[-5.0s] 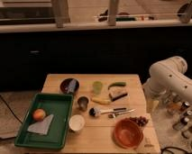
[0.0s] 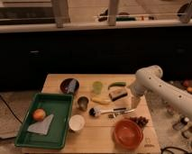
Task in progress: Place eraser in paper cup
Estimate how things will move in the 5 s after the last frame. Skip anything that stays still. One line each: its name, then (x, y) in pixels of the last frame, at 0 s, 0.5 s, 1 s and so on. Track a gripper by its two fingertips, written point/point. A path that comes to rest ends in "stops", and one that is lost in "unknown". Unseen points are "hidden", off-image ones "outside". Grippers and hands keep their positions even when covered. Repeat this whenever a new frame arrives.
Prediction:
whiteboard eraser: (118, 95) (118, 95) (118, 95) (118, 95) (118, 95) (118, 95) (118, 95) (118, 95) (119, 95) (121, 95) (122, 93)
robot's right gripper: (133, 108)/(128, 90) (132, 107)/(127, 89) (130, 106)/(126, 89) (130, 106)/(126, 89) (129, 105)/(125, 88) (128, 104)/(121, 88) (126, 103)/(117, 88) (124, 102)/(115, 90) (120, 99)/(117, 95) (120, 96)/(120, 95) (122, 93)/(121, 92)

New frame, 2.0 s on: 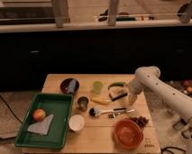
whiteboard eraser: (118, 95) (118, 95) (118, 95) (118, 95) (119, 95) (121, 95) (122, 93) (121, 93) (119, 93) (117, 94) (116, 94)
robot's right gripper: (129, 105)/(125, 88) (128, 104)/(121, 88) (126, 103)/(117, 88) (124, 102)/(115, 90) (120, 99)/(117, 95) (120, 96)/(120, 95) (122, 93)/(121, 92) (121, 92)/(119, 90) (123, 92)/(121, 91) (120, 92)/(119, 91) (116, 92)/(115, 91)

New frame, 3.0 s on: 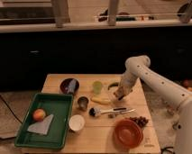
whiteboard eraser: (122, 93) (121, 93) (119, 93) (117, 94) (116, 94) (114, 94) (112, 94) (110, 95) (109, 95) (107, 95) (105, 95)
robot's right gripper: (122, 93)/(121, 92) (121, 92)/(119, 90) (123, 92)/(121, 91) (120, 92)/(119, 91) (116, 92)/(115, 91) (114, 92)/(112, 92) (112, 92)/(110, 91) (108, 92)/(106, 91) (107, 92)/(105, 92) (106, 93)/(104, 93) (106, 93)/(102, 93)

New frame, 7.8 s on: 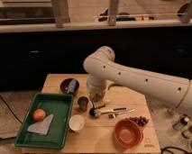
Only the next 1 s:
whiteboard eraser: (98, 102) (97, 104) (97, 106)
robot's right gripper: (95, 100)/(94, 101) (94, 103)/(93, 103) (94, 105)/(92, 106)

